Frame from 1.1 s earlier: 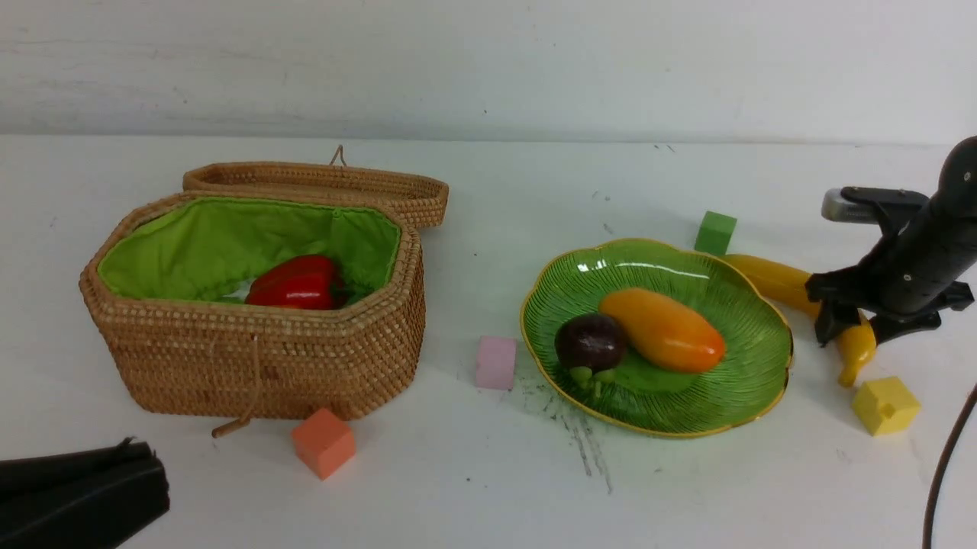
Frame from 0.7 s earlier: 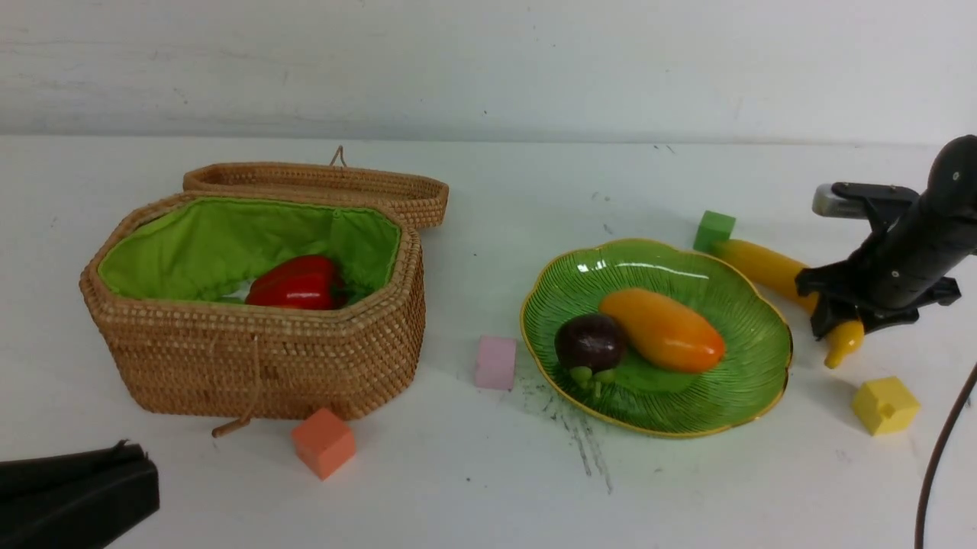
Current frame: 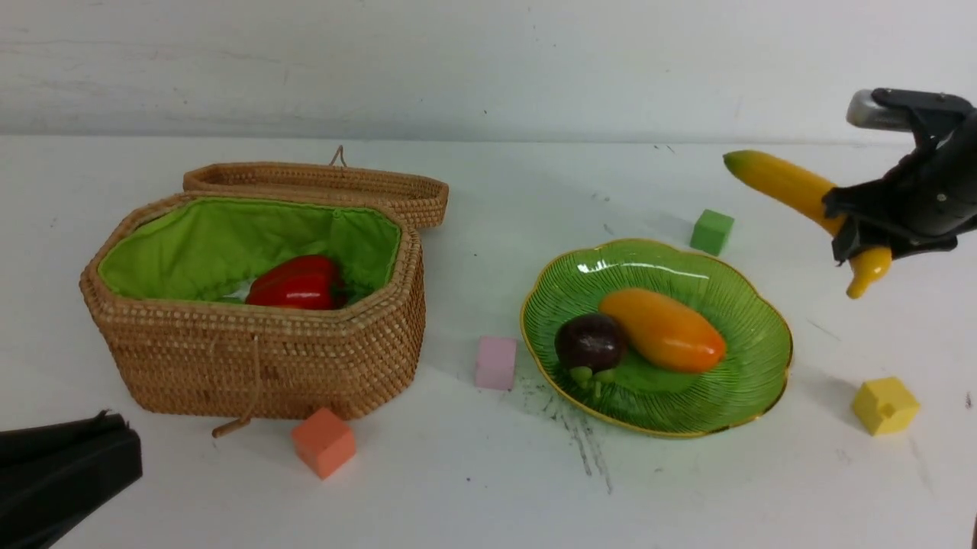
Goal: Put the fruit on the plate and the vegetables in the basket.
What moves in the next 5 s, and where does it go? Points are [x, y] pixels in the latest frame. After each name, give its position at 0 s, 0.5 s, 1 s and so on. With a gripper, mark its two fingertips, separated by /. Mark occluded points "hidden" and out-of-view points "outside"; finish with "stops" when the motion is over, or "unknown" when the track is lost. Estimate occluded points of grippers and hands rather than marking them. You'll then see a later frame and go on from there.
yellow banana: [818, 204] [767, 158] [689, 259] [693, 290] [697, 308] [699, 320] stops
robot's left gripper: [132, 444]/[135, 449] [123, 432]/[127, 438] [126, 445]/[131, 452] [128, 453]/[133, 460] [82, 418]/[82, 418] outside outside outside outside outside [44, 547]/[44, 547]
robot's right gripper: [837, 254]/[873, 256] [768, 189]/[807, 186] [719, 299]/[754, 289] [722, 330]/[764, 320] [838, 270]/[905, 259] outside outside outside outside stops

